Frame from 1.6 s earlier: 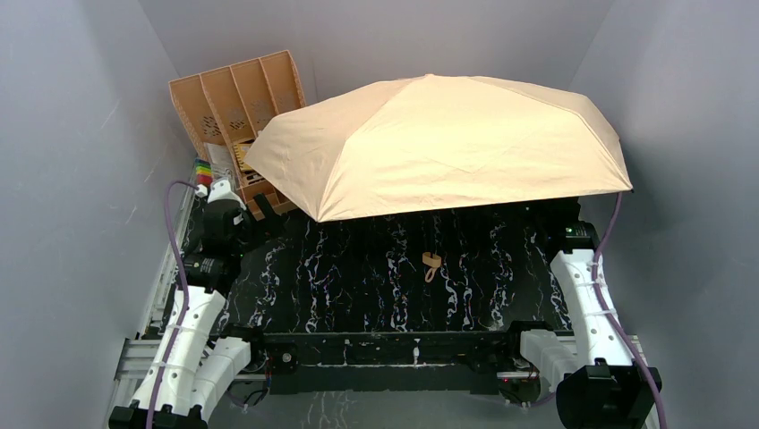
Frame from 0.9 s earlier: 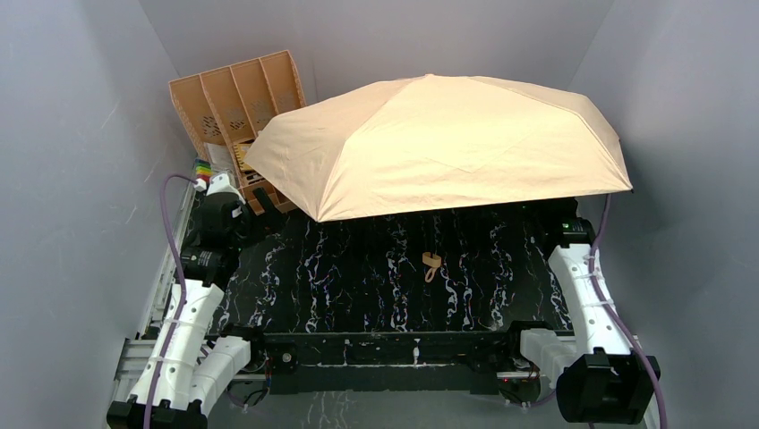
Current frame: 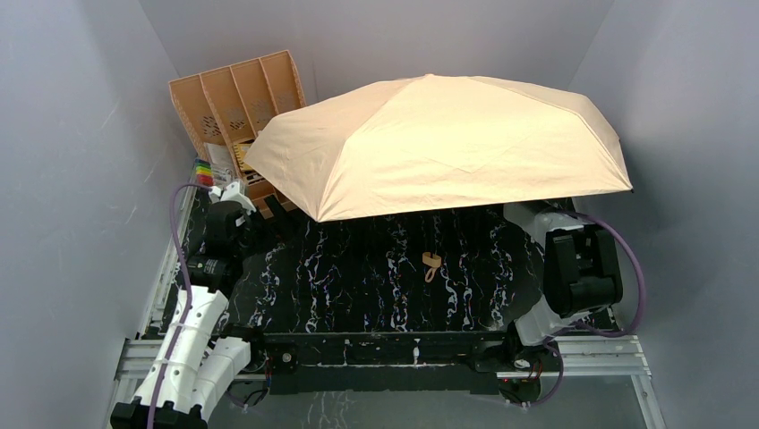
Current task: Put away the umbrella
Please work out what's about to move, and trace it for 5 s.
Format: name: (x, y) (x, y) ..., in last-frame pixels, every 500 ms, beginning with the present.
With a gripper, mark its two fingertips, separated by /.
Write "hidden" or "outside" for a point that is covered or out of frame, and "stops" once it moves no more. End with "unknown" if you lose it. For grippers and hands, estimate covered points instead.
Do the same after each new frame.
beige umbrella with black lining: (436, 156) (432, 141) (428, 125) (424, 110) (428, 104) (420, 104) (421, 108) (429, 102) (437, 96) (425, 96) (422, 97)
robot's left gripper: (271, 234)/(299, 222) (283, 224)/(310, 217) (315, 196)/(337, 195) (366, 187)/(387, 192) (394, 184)/(411, 191) (397, 172)/(412, 178) (411, 176)/(411, 176) (406, 160)/(407, 160) (422, 154)/(423, 154) (421, 163)/(422, 163) (419, 168)/(420, 168)
robot's right gripper: (418, 157)/(432, 154) (407, 136)/(409, 136) (397, 123)/(399, 124) (388, 125)/(389, 126) (387, 123)/(388, 125) (391, 129)/(393, 131) (394, 131)/(396, 133) (403, 131)/(420, 138) (434, 118)/(444, 123) (446, 108)/(448, 115) (414, 125)/(417, 133)

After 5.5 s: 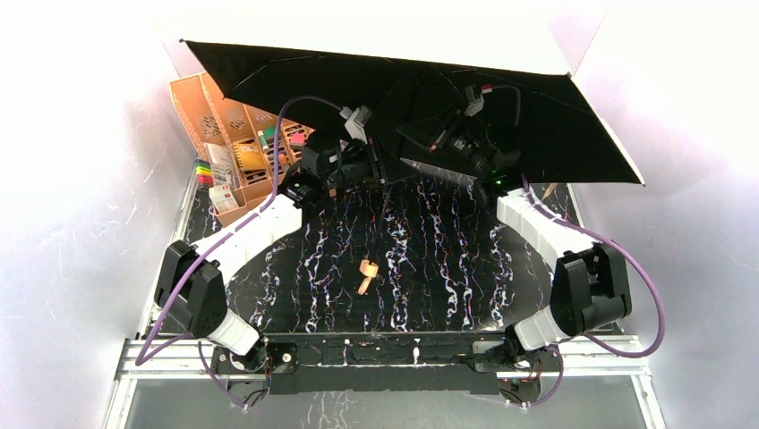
robot's right gripper: (401, 124)/(402, 125) (402, 126)/(404, 127) (397, 138)/(401, 139) (397, 148)/(411, 153) (407, 123)/(421, 129) (402, 100)/(412, 106) (395, 83)/(405, 89) (388, 81)/(394, 85) (386, 85)/(390, 89) (381, 92)/(386, 95) (378, 90)/(378, 91)

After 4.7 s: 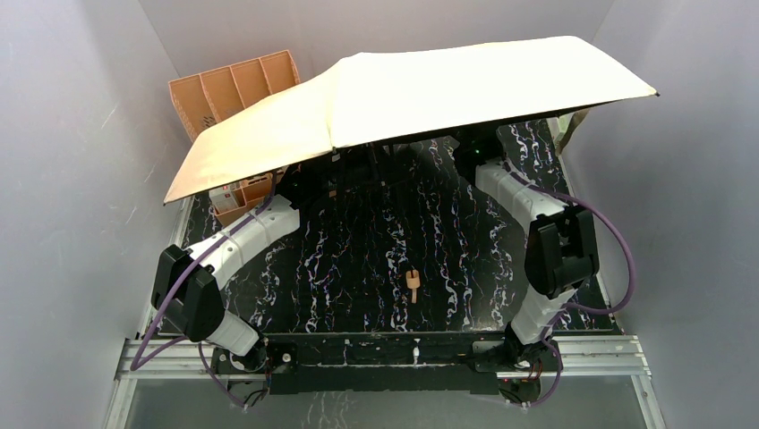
beige umbrella with black lining: (406, 104) (403, 102) (424, 122) (435, 135) (434, 137) (435, 133) (436, 128) (462, 116) (445, 139) (436, 147) (436, 145)
robot's left gripper: (411, 175)/(412, 175) (410, 173)/(411, 173) (413, 176)/(414, 176) (422, 189)/(423, 189) (385, 202)/(399, 205) (388, 236)/(402, 241) (388, 263)/(388, 264) (401, 253)/(402, 253) (410, 206)/(411, 206) (384, 213)/(409, 223) (384, 233)/(399, 238)
robot's right gripper: (381, 92)/(385, 95) (378, 91)/(379, 91) (409, 112)/(411, 113) (425, 136)/(428, 138) (425, 143)/(429, 146) (430, 134)/(433, 138) (431, 130)/(434, 133) (437, 137)/(441, 141) (408, 172)/(412, 174) stops

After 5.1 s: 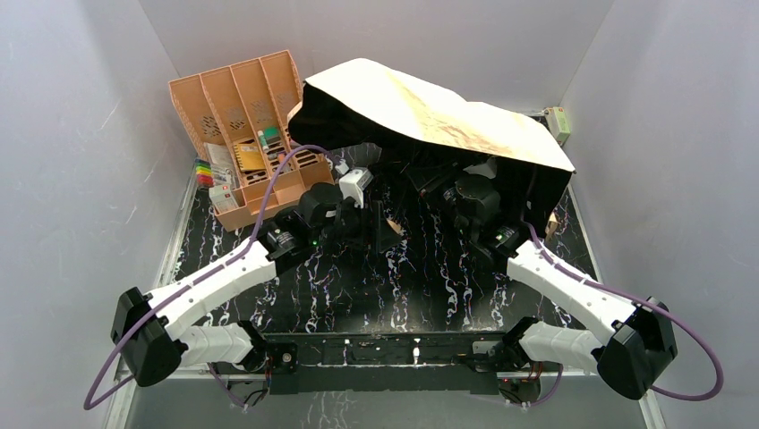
beige umbrella with black lining: (435, 145) (439, 147) (443, 149) (443, 154) (440, 159) (437, 164) (436, 165) (429, 167) (418, 180) (407, 192) (402, 205)
robot's left gripper: (383, 233)/(400, 239) (394, 230)/(399, 232) (392, 221)/(399, 223) (388, 224)/(394, 227) (386, 223)/(393, 226) (386, 208)/(393, 211) (395, 197)/(402, 200) (390, 189)/(398, 191) (381, 233)/(389, 235) (382, 229)/(390, 230) (383, 222)/(390, 223)
robot's right gripper: (412, 170)/(415, 173) (415, 168)/(418, 171) (412, 167)/(415, 171) (409, 174)/(412, 178) (411, 174)/(414, 178) (411, 156)/(414, 160) (398, 182)/(401, 186) (392, 171)/(395, 175) (384, 217)/(388, 220) (402, 228)/(414, 241) (428, 246)/(445, 260)

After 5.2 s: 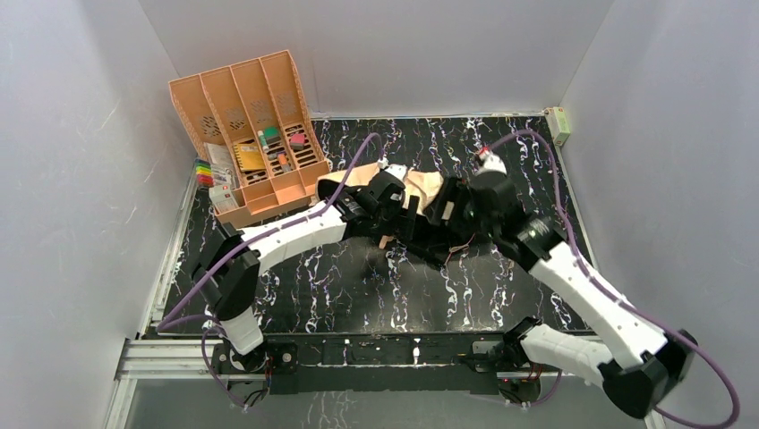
beige umbrella with black lining: (401, 210) (411, 212) (412, 212) (415, 217) (419, 223) (425, 230) (428, 233) (428, 233) (428, 234) (428, 236) (426, 241)
robot's left gripper: (381, 222)/(409, 229) (345, 175)/(364, 176) (341, 176)/(344, 176) (364, 201)/(367, 202) (391, 212)/(393, 213) (401, 215)/(404, 216) (381, 176)/(388, 177) (373, 181)/(373, 181) (369, 197)/(369, 197) (401, 228)/(401, 228) (416, 236)/(416, 236)
robot's right gripper: (427, 209)/(455, 216) (465, 185)/(487, 190) (501, 203)/(504, 204) (476, 223)/(477, 224) (443, 238)/(444, 239) (434, 230)/(438, 232) (478, 219)/(491, 223) (509, 233)/(509, 233) (486, 248)/(486, 248) (445, 259)/(445, 259) (419, 260)/(419, 260)

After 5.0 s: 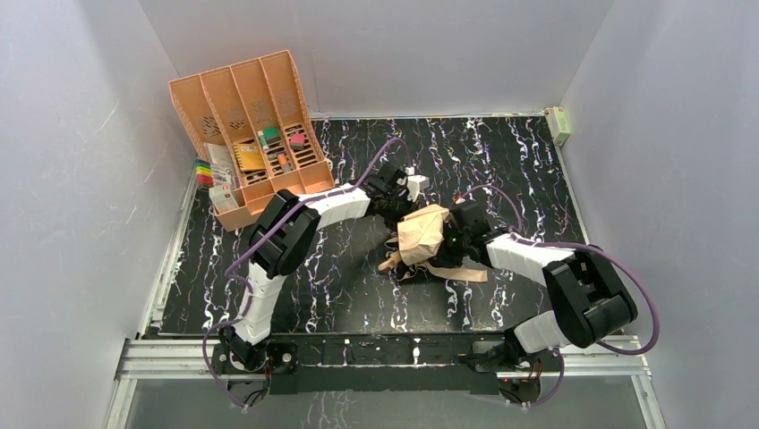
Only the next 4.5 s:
beige umbrella with black lining: (426, 242) (426, 251) (423, 246) (421, 238) (418, 229) (419, 219) stops
robot's left gripper: (417, 239)/(417, 239) (414, 200)/(416, 201) (376, 207)/(379, 208) (380, 260)/(382, 261) (389, 252)/(391, 252) (382, 220)/(383, 221) (364, 232)/(367, 233) (366, 237)/(370, 238) stops
robot's right gripper: (425, 259)/(425, 259) (439, 259)/(444, 261) (445, 263)/(465, 267) (448, 283)/(458, 284) (433, 277)/(440, 278) (424, 246)/(433, 248) (427, 250)/(442, 249) (418, 264)/(432, 263) (422, 255)/(437, 253) (415, 253)/(420, 252)

